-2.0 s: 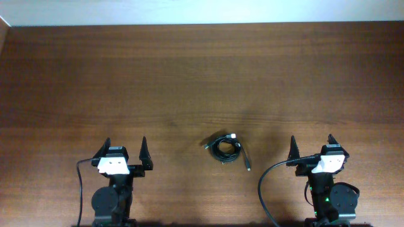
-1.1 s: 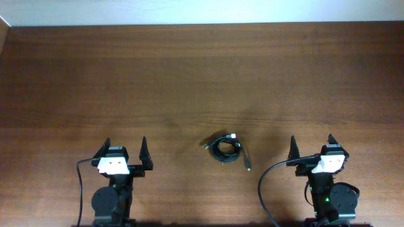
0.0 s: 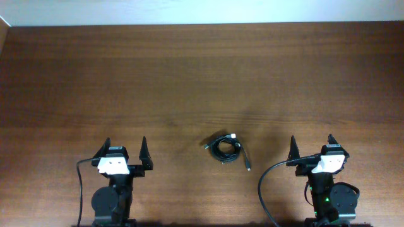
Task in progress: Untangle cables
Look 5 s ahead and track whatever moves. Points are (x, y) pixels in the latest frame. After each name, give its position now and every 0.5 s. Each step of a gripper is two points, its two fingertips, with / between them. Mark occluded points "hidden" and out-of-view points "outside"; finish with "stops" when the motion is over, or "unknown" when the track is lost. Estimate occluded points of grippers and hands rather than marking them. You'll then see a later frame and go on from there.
robot's left gripper: (109, 139)/(143, 138) (109, 139)/(143, 138) (109, 139)/(143, 138) (109, 139)/(143, 138) (109, 134)/(143, 135) (91, 123)/(135, 128) (122, 67)/(158, 78) (158, 93)/(184, 95) (204, 144)/(233, 150) (199, 153)/(226, 156) (205, 149)/(222, 148)

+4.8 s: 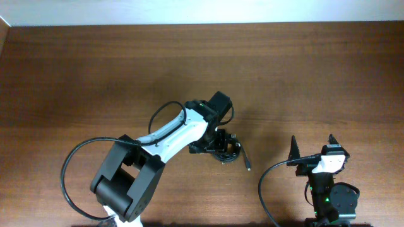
thick black cable: (225, 148) (217, 135) hidden hidden hidden hidden (191, 81) (193, 83) (196, 85) (198, 86) (199, 87)
long thin black cable: (226, 148) (218, 136) hidden hidden hidden hidden (192, 79) (194, 77) (196, 74) (198, 72) (210, 75)
short thin black cable: (227, 149) (220, 136) hidden hidden hidden hidden (193, 79) (194, 75) (196, 72) (197, 68) (211, 72)
robot's left gripper: (202, 152)/(222, 153) (205, 136)/(210, 136) (183, 82)/(202, 80) (188, 76)/(207, 80) (195, 88)/(205, 94) (212, 71)/(212, 71) (184, 65)/(206, 79) (194, 84)/(205, 95) (208, 62)/(208, 62) (197, 40)/(197, 40) (183, 47)/(190, 46)

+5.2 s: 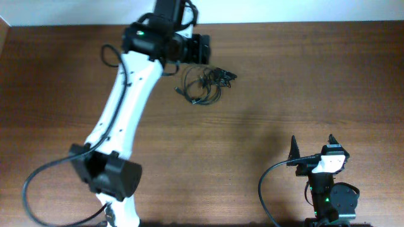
robot's left gripper: (183, 52)/(210, 52) (218, 72)/(237, 71) (230, 47)/(230, 47) (208, 40)/(208, 40) (194, 49)/(211, 49) (166, 62)/(201, 63) (165, 63)/(200, 64) (165, 63)/(201, 63) (166, 66)/(201, 67) (132, 62)/(166, 55) (130, 67)/(164, 59)
robot's right gripper: (294, 137)/(328, 136) (294, 137)/(328, 136) (294, 137)/(328, 136) (294, 137)/(328, 136) (294, 137)/(328, 136) (267, 160)/(299, 134) (303, 93)/(352, 72) (267, 75)/(290, 59) (249, 92)/(279, 85) (240, 88)/(268, 86) (217, 80)/(238, 78)

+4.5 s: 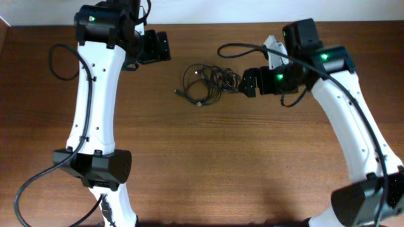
long thin black cable: (223, 81) (223, 81) (223, 81) (221, 81) (220, 81) (212, 82) (205, 90) (199, 103) stops
short thin black cable: (225, 80) (225, 80) (225, 80) (224, 80) (222, 80) (213, 78) (206, 85) (201, 100) stops
robot's left gripper: (132, 62)/(166, 55) (130, 67)/(164, 59) (139, 67)/(174, 62) (140, 68)/(174, 62) (140, 68)/(174, 62) (140, 65)/(175, 59) (141, 62)/(175, 55) (143, 67)/(177, 60) (166, 73)/(197, 69) (175, 82)/(205, 80) (185, 92)/(208, 90)
robot's right gripper: (240, 88)/(268, 86) (217, 80)/(238, 78) (211, 91)/(231, 88) (215, 90)/(237, 85) (219, 77)/(233, 76) (217, 71)/(217, 71) (199, 35)/(201, 35) (214, 40)/(246, 41) (273, 62)/(306, 71) (291, 69)/(329, 77) (294, 78)/(333, 85)

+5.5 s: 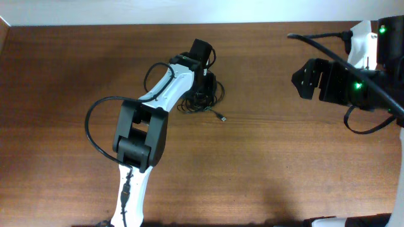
long thin black cable: (199, 102) (199, 105) (199, 105) (199, 105) (199, 105) (199, 102) (202, 99) (202, 98) (203, 98) (225, 104) (224, 105)
short thin black cable: (201, 99) (200, 102) (200, 102) (200, 102) (200, 102) (201, 92) (215, 70) (207, 59) (218, 66) (240, 55) (232, 53)
robot's left gripper: (196, 90)/(213, 90) (205, 81)/(205, 81) (202, 64)/(203, 64) (192, 88)/(211, 90) (186, 100)/(196, 103) (192, 82)/(192, 82) (204, 55)/(204, 55) (194, 49)/(194, 49) (207, 55)/(207, 55) (227, 34)/(227, 34) (226, 34)/(226, 34)
robot's right gripper: (294, 79)/(332, 86) (289, 75)/(326, 84) (285, 73)/(321, 81) (281, 71)/(317, 79) (281, 70)/(317, 79) (281, 68)/(317, 77) (278, 67)/(312, 76) (278, 67)/(312, 76) (278, 67)/(312, 76) (277, 67)/(311, 75) (232, 75)/(263, 78)

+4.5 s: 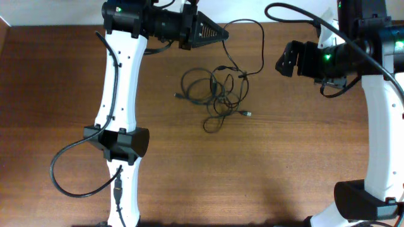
long thin black cable: (225, 104) (224, 105) (222, 106) (233, 110) (235, 119) stops
short thin black cable: (240, 55) (232, 53) (224, 50) (187, 50) (206, 36) (179, 27) (87, 37) (79, 31) (80, 50) (80, 50) (77, 48)
robot's left gripper: (227, 34)/(227, 34) (226, 34)/(226, 34) (215, 25)/(215, 25) (170, 39)/(170, 39) (187, 17)/(187, 17) outside outside outside (40, 28)/(63, 15) (67, 66)/(93, 61) (71, 55)/(71, 55)
robot's right gripper: (277, 67)/(311, 75) (232, 75)/(263, 78) (225, 82)/(255, 85) (258, 74)/(291, 78) (264, 74)/(298, 80) (258, 91)/(290, 95) (255, 89)/(287, 93) (254, 89)/(286, 94) (252, 89)/(282, 94) stops

